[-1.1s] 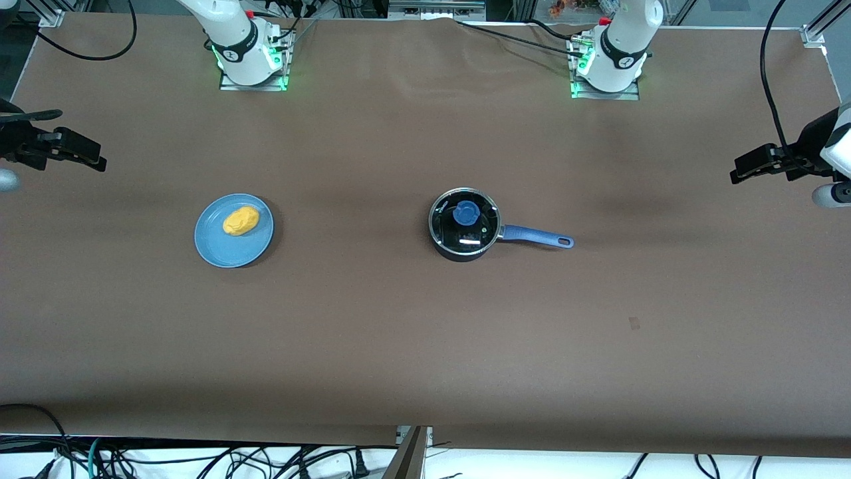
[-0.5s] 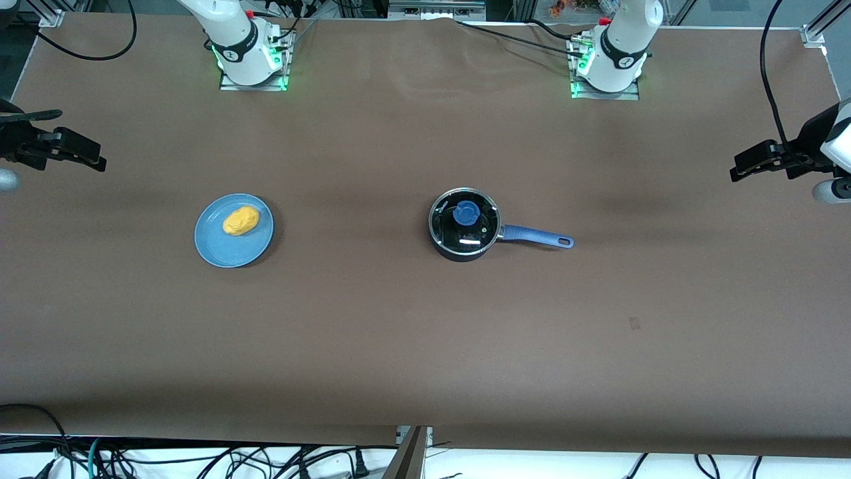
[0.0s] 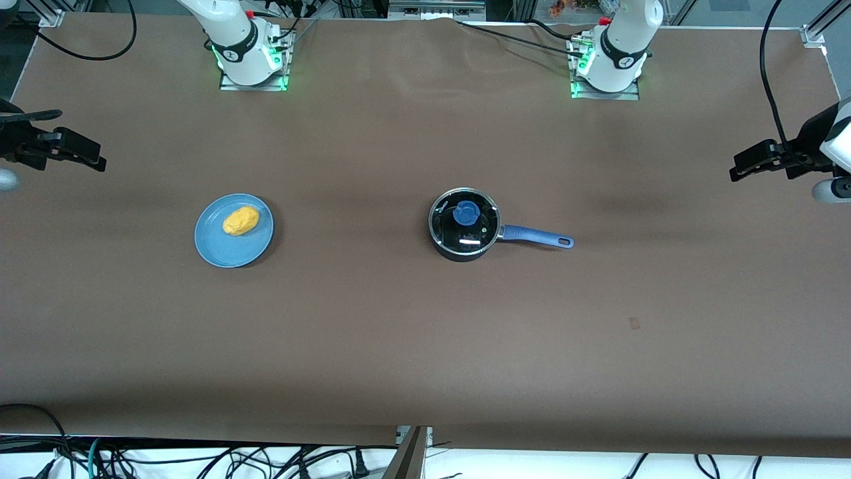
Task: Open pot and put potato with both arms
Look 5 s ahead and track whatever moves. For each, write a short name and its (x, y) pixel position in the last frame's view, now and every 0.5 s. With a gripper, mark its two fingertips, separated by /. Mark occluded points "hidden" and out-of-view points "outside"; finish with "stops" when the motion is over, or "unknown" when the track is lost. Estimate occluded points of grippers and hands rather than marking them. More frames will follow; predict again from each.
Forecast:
glass lid with blue knob: (465, 221) (465, 221) (465, 221) (465, 221) (465, 221) (465, 221) (465, 221) (465, 221) (473, 222) (536, 227) (607, 230)
robot's left gripper: (733, 176)/(785, 173) (722, 175)/(774, 174) (695, 179)/(746, 179) (652, 177)/(700, 176) (498, 189)/(541, 187) (454, 210)/(492, 210) (445, 211)/(481, 211) (455, 214)/(477, 214) (462, 216)/(483, 216) (523, 212)/(542, 213) (608, 225)/(627, 227)
robot's right gripper: (47, 165)/(102, 166) (47, 165)/(102, 166) (47, 165)/(102, 166) (47, 165)/(101, 166) (53, 170)/(107, 171) (96, 201)/(144, 201) (187, 234)/(225, 245) (212, 225)/(245, 241) (219, 215)/(248, 235) (224, 210)/(251, 231) (236, 215)/(251, 227)

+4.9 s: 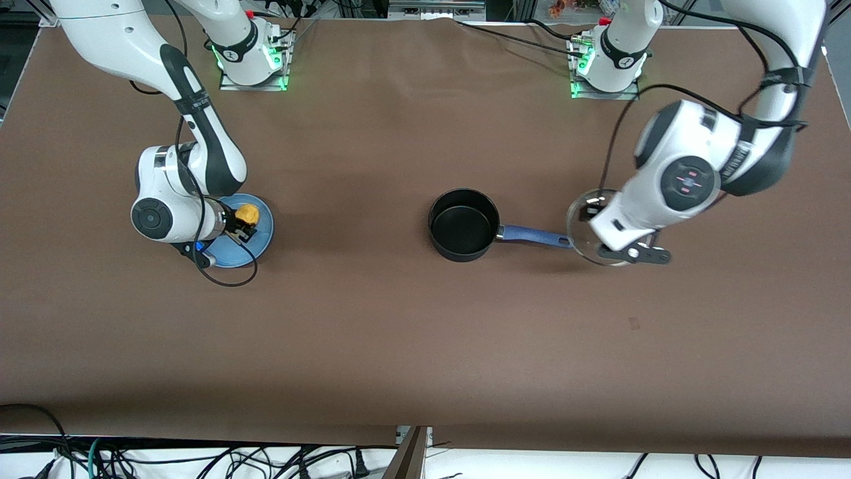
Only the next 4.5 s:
glass lid with blue knob: (602, 228) (634, 242) (657, 268) (670, 279) stops
yellow potato: (242, 218) (241, 226) (323, 222) (439, 220) (452, 223) (448, 226) stops
robot's left gripper: (599, 221)/(618, 223) (628, 236)/(646, 238) (653, 261)/(669, 264) (666, 276)/(703, 283) (690, 258)/(735, 264) (716, 193)/(775, 202) (708, 168)/(767, 177) (711, 162)/(766, 167) stops
robot's right gripper: (235, 214)/(251, 227) (232, 225)/(249, 238) (313, 219)/(335, 228) (431, 214)/(453, 217) (447, 217)/(467, 219) (439, 216)/(472, 220) (364, 227)/(406, 229) (225, 238)/(271, 233) (139, 198)/(193, 195) (93, 153)/(150, 154)

